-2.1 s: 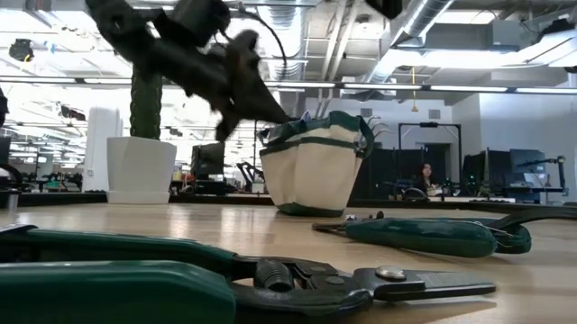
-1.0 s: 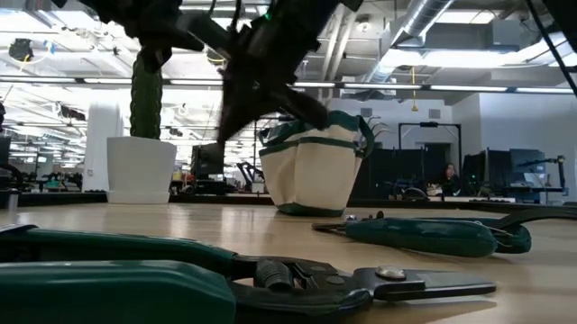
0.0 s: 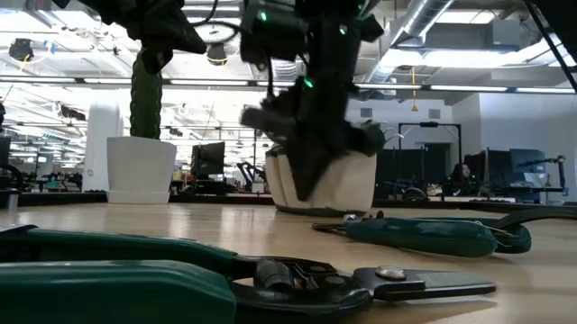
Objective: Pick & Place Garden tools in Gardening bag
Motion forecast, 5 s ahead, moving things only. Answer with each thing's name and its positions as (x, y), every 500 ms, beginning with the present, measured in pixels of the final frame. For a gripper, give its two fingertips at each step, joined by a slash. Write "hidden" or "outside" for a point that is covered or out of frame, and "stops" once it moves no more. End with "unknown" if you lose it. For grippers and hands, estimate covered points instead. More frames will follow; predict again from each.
robot's left gripper: (206, 49)/(206, 49) (206, 50)/(206, 49) (206, 50)/(206, 50) (206, 51)/(206, 51) (205, 52)/(205, 52) (205, 52)/(205, 52) (205, 45)/(205, 45) outside outside outside outside
robot's right gripper: (301, 199)/(301, 199) (326, 220)/(326, 220) (341, 213)/(341, 213) (335, 205)/(335, 205) (334, 174)/(334, 174) (344, 50)/(344, 50) outside outside outside outside outside

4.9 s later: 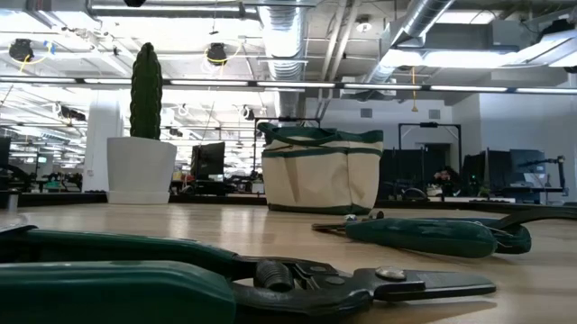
green pruning shears with wrist strap: (426, 235) (426, 235) (426, 235) (426, 235) (426, 235) (426, 235) (426, 236) (427, 239) (426, 230) (420, 184) (379, 106)
robot's right gripper: outside outside (395, 35)/(395, 35) (423, 150)/(423, 150) (426, 152)/(431, 156) (422, 176)/(444, 189) (441, 239)/(459, 244) (447, 242)/(454, 244) (448, 236)/(454, 238) (444, 186)/(449, 187) (403, 113)/(407, 115)

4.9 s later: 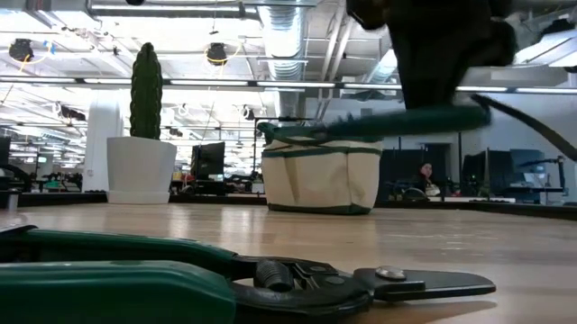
green pruning shears with wrist strap: (389, 124) (340, 32) hidden hidden (331, 17) (332, 22) (333, 25) (336, 28) (339, 31) stops
robot's left gripper: outside outside outside (231, 19)/(232, 1) (267, 29)/outside (275, 37)/(276, 0) (280, 47)/(282, 11) (310, 30)/outside (307, 45)/(309, 7) (311, 46)/(312, 22) (313, 38)/(314, 23)
robot's right gripper: (414, 129)/(418, 131) (362, 43)/(366, 45) outside (349, 5)/(351, 6) (348, 21)/(348, 21) (349, 27)/(348, 27) (349, 28)/(348, 29) (356, 37)/(355, 38) stops

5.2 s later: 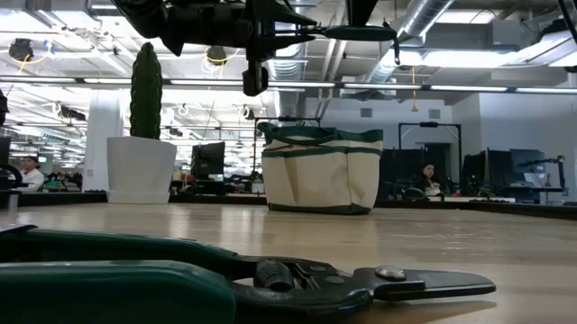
green pruning shears with wrist strap: (341, 33) (342, 33) (342, 34) (343, 30) (344, 19) hidden hidden hidden hidden hidden hidden
robot's left gripper: (314, 34)/(314, 26) (314, 33)/(314, 27) (314, 31)/(314, 26) (314, 32)/(314, 27) (317, 13)/(317, 7) outside stops
robot's right gripper: (354, 37)/(353, 38) (355, 37)/(353, 38) (355, 36)/(354, 38) outside outside outside outside outside outside outside outside

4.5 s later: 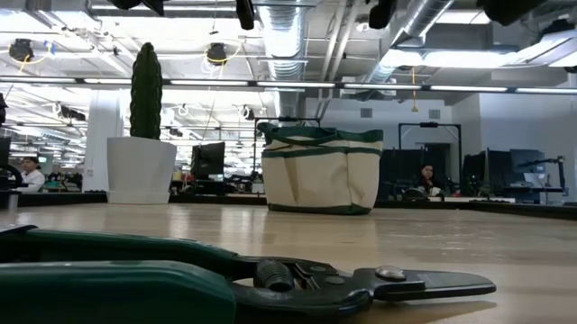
green pruning shears with wrist strap: hidden hidden hidden hidden hidden hidden hidden (280, 20) (304, 46) (324, 78) (322, 102)
robot's right gripper: outside outside outside outside outside outside outside outside (306, 36)/(307, 41) (324, 67)/(323, 71) (307, 87)/(306, 90)

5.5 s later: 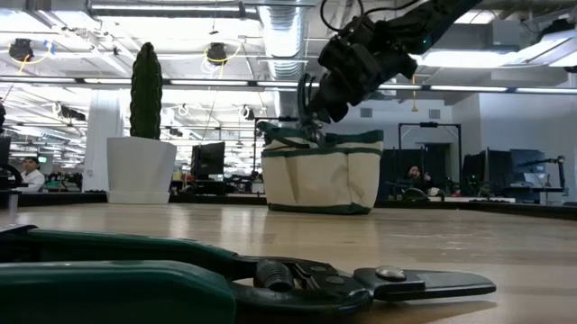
green pruning shears with wrist strap: (312, 117) (316, 138) (315, 146) (314, 148) (310, 148) (304, 148) stops
robot's right gripper: (305, 109)/(304, 112) (312, 132)/(311, 135) (311, 145)/(310, 146) (312, 147)/(310, 151) (301, 115)/(299, 124) (307, 78)/(305, 90) (334, 57)/(332, 72) outside outside (383, 14)/(383, 15) outside

